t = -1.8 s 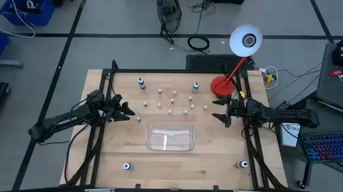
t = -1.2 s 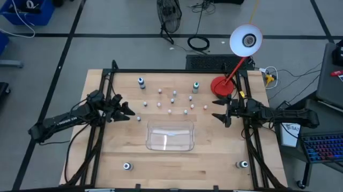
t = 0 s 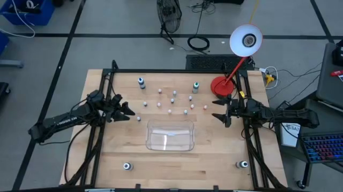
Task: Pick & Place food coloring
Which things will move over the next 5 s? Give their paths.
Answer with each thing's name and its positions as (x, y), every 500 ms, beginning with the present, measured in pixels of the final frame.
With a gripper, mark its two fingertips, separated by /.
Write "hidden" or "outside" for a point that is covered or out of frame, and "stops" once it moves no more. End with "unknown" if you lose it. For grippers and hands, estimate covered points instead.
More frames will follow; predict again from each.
robot's left gripper: (136, 115)/(130, 119) (136, 115)/(130, 119) (136, 115)/(130, 119) (136, 115)/(130, 119) (136, 115)/(130, 119) (136, 115)/(130, 119) (136, 115)/(130, 119) (136, 115)/(130, 119) (137, 101)/(136, 110) (137, 96)/(138, 106) (137, 96)/(138, 106)
robot's right gripper: (211, 116)/(211, 105) (211, 116)/(211, 105) (211, 116)/(211, 105) (211, 116)/(211, 105) (210, 112)/(213, 102) (210, 112)/(213, 102) (210, 112)/(213, 102) (210, 112)/(213, 102) (210, 112)/(213, 102) (210, 112)/(213, 102) (213, 101)/(218, 92)

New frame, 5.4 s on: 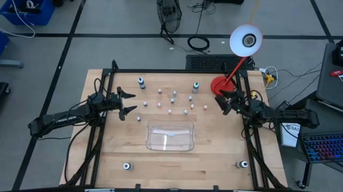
robot's right gripper: (214, 99)/(218, 93) (226, 84)/(231, 81) (223, 86)/(231, 83) (216, 92)/(223, 89) (209, 98)/(217, 92) (208, 106)/(217, 100) (203, 110)/(211, 103) (203, 109)/(210, 102) (201, 110)/(209, 104) stops

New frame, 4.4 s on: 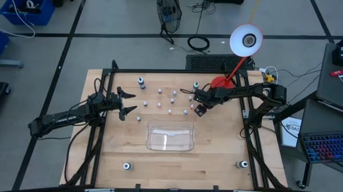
robot's right gripper: (201, 109)/(206, 105) (202, 109)/(207, 105) (203, 108)/(206, 106) (204, 107)/(205, 106) (186, 110)/(187, 108) (169, 125)/(169, 122) (171, 132)/(171, 130) (169, 131)/(169, 129) (168, 138)/(168, 136) (167, 139)/(168, 135) (166, 138)/(167, 132)

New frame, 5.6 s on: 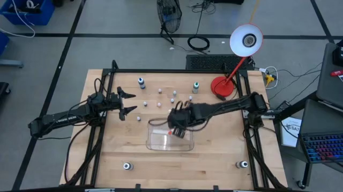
robot's right gripper: (180, 120)/(182, 114) (192, 104)/(198, 97) (192, 108)/(198, 102) (191, 111)/(197, 105) (190, 110)/(195, 104) (191, 109)/(194, 106) (192, 103)/(193, 102) (176, 114)/(177, 113) (165, 133)/(165, 131) (175, 138)/(175, 137) (177, 134)/(177, 133)

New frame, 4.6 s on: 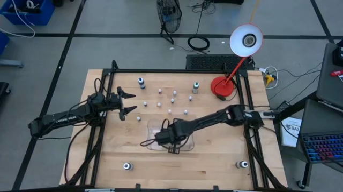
robot's right gripper: (176, 137)/(176, 136) (177, 134)/(177, 132) (176, 138)/(178, 131) (179, 113)/(182, 107) (186, 99)/(191, 94) (187, 102)/(191, 97) (186, 102)/(190, 98) (186, 104)/(189, 99) (184, 112)/(187, 107) stops

